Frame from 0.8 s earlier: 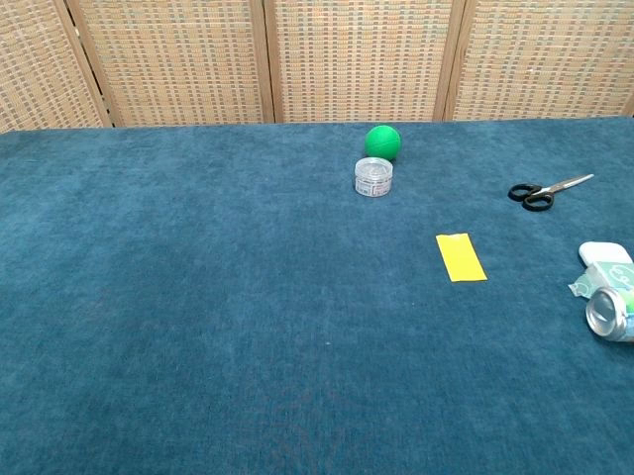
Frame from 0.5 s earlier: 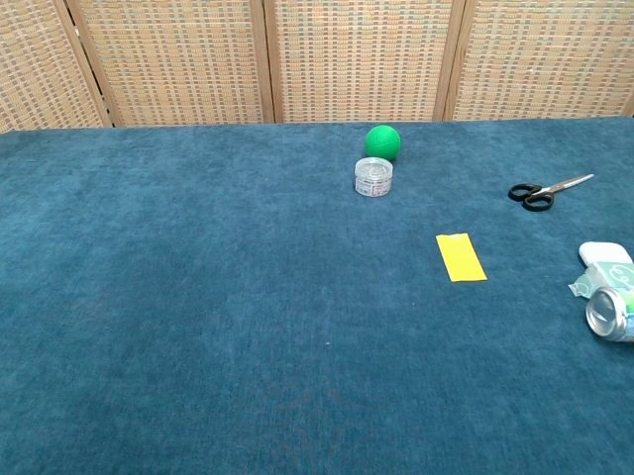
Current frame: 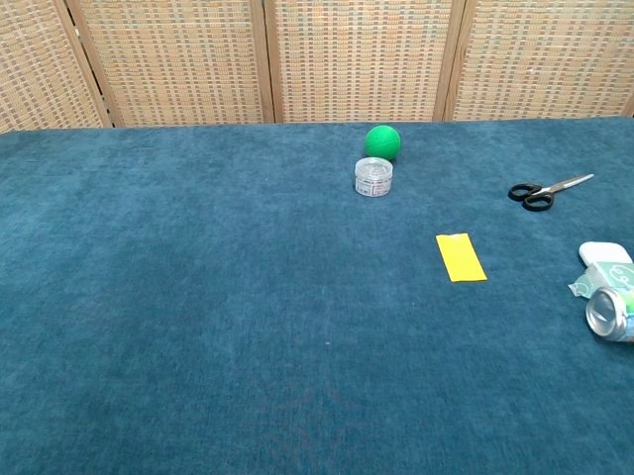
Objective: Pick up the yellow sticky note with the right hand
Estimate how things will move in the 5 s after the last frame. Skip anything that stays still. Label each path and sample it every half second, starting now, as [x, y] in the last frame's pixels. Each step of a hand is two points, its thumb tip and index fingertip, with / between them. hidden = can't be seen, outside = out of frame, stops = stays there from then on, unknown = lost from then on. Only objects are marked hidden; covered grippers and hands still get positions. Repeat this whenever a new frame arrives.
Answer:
right robot hand: outside [544, 207]/[520, 178] [518, 211]/[499, 202] [484, 218]/[468, 215] [475, 228]/[460, 225] [471, 228]/[458, 238] [468, 222]/[448, 217] [471, 224]/[456, 207] [470, 235]/[463, 221] [466, 242]/[465, 233] [464, 243]/[467, 237]

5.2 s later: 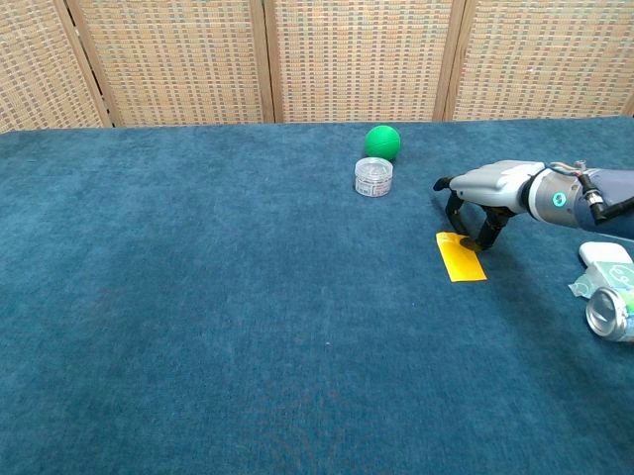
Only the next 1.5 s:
yellow sticky note: [461, 257] [460, 254] [493, 225] hidden
right robot hand: [463, 242]/[467, 237] [451, 240]/[454, 233] [524, 207]/[523, 198] outside

